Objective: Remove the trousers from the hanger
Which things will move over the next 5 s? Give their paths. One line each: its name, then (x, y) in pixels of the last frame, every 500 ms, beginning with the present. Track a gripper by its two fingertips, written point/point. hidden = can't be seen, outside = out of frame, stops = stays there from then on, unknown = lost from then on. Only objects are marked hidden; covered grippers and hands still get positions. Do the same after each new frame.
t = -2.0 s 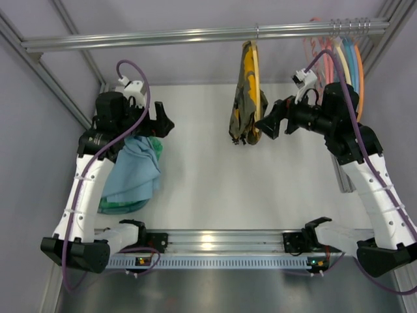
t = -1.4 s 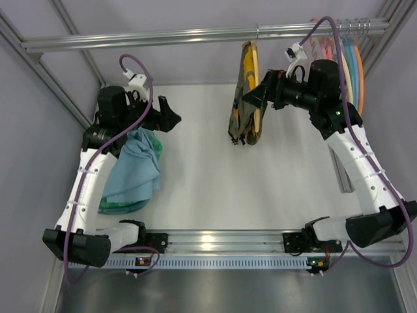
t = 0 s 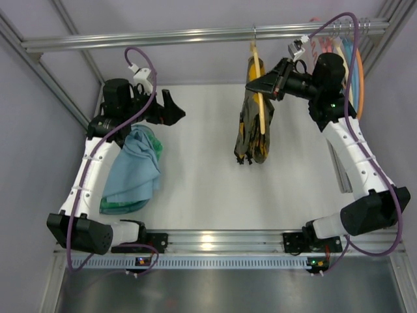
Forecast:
camouflage trousers: (254, 115) (256, 115) (258, 115) (261, 116) (259, 118) (258, 120) (257, 121) (257, 124) (254, 128) (253, 124) (251, 123)
yellow hanger: (257, 85) (259, 85) (262, 86) (264, 86) (264, 86) (264, 80) (263, 83) (262, 93) (257, 102) stops
robot's left gripper: (165, 108)/(184, 113) (166, 106)/(185, 111) (170, 104)/(187, 110) (209, 124)/(221, 146) (230, 117)/(242, 140) (223, 107)/(239, 129) (219, 106)/(236, 129) (223, 118)/(237, 142) (243, 136)/(256, 164) (236, 122)/(254, 144) (229, 116)/(249, 136)
robot's right gripper: (247, 84)/(247, 85) (248, 76)/(248, 77) (249, 76)/(249, 77) (251, 85)/(251, 86) (251, 88)/(251, 89) (252, 70)/(252, 70) (251, 76)/(251, 76) (254, 93)/(254, 94) (245, 105)/(245, 105) (246, 109)/(246, 109) (246, 109)/(246, 109)

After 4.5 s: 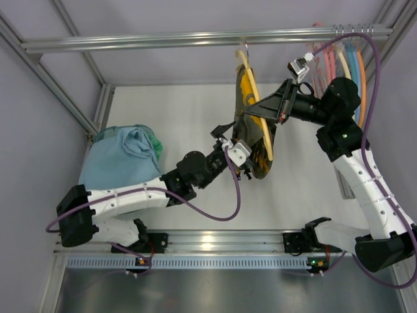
camouflage trousers: (253, 124) (251, 123) (248, 125) (249, 124) (249, 121) (248, 119) (243, 116) (239, 115) (235, 114) (238, 94) (238, 98)
yellow hanger: (257, 103) (256, 102) (255, 102) (255, 101) (254, 98) (253, 96) (251, 95) (250, 95) (251, 96) (252, 98) (253, 100)
robot's left gripper: (236, 122)/(254, 144) (229, 115)/(249, 136) (228, 112)/(249, 134) (234, 110)/(254, 132) (232, 105)/(254, 123) (233, 105)/(256, 124) (235, 106)/(243, 112) (239, 107)/(239, 107) (234, 99)/(235, 99) (220, 52)/(222, 53) (220, 47)/(221, 48)
robot's right gripper: (246, 109)/(246, 109) (246, 109)/(246, 109) (245, 107)/(245, 108) (244, 106)/(244, 107) (243, 102)/(243, 102) (242, 102)/(242, 102) (241, 98)/(241, 99) (241, 98)/(241, 99) (243, 105)/(243, 105) (246, 116)/(246, 116) (248, 122)/(248, 122)

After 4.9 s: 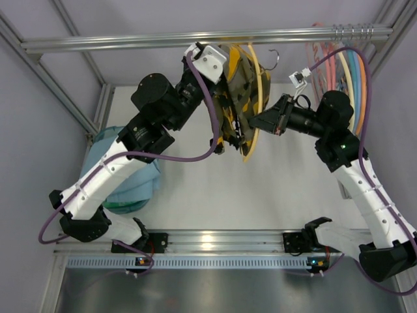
camouflage trousers: (239, 96) (229, 104) (225, 112) (228, 120) (229, 124) (226, 126) (223, 129) (239, 142) (228, 123) (215, 105) (205, 90)
yellow hanger: (253, 99) (248, 108) (245, 114) (244, 118) (243, 118) (241, 117) (241, 118) (245, 123) (244, 114) (246, 116) (247, 123)
robot's left gripper: (220, 48)/(222, 49) (212, 50)/(213, 50) (204, 73)/(205, 74) (221, 100)/(221, 100) (226, 121)/(227, 122) (224, 131)/(225, 132) (199, 107)/(200, 108) (233, 134)/(234, 134) (226, 113)/(227, 113) (190, 63)/(191, 63) (188, 46)/(189, 46)
robot's right gripper: (247, 121)/(247, 121) (245, 130)/(245, 130) (244, 133)/(244, 133) (236, 135)/(237, 135) (237, 134)/(237, 133) (232, 130)/(232, 130) (231, 128)/(231, 129) (235, 129)/(235, 129) (236, 128)/(236, 128) (241, 132)/(241, 133) (244, 140)/(244, 140)

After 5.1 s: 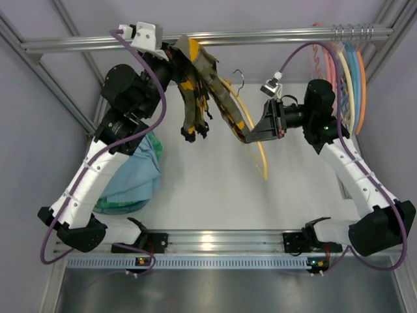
camouflage trousers: (203, 87) (152, 90) (100, 103) (75, 165) (113, 162) (123, 160) (125, 162) stops
yellow hanger: (248, 124) (249, 129) (251, 133) (251, 128) (252, 127) (264, 119) (291, 95) (301, 83) (299, 83) (298, 86) (300, 79)
robot's left gripper: (185, 41)/(187, 41) (134, 9)/(135, 9) (60, 62)/(62, 62) (30, 140)/(32, 139) (100, 123)/(101, 122) (108, 118)/(129, 119) (113, 107)/(138, 111) (118, 98)/(143, 104) (124, 96)/(149, 102) (126, 94)/(152, 101) (128, 93)/(154, 101)
robot's right gripper: (246, 139)/(246, 139) (247, 138)/(247, 139) (246, 146)/(246, 146) (245, 140)/(245, 141) (245, 139)/(245, 140) (256, 138)/(256, 138) (279, 100)/(279, 100) (288, 77)/(288, 78) (287, 74)/(287, 76) (292, 75)/(295, 86) (300, 92)/(316, 106)

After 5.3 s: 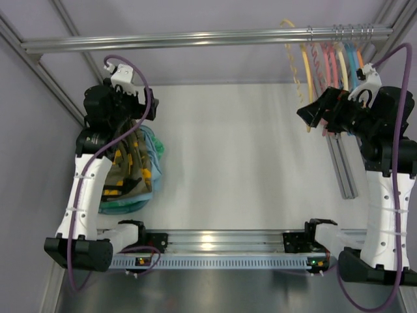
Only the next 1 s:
robot's left gripper: (131, 93)/(157, 101) (132, 122)/(156, 127) (126, 143)/(151, 148)
robot's right gripper: (299, 109)/(321, 114) (249, 143)/(267, 129) (241, 160)/(258, 146)

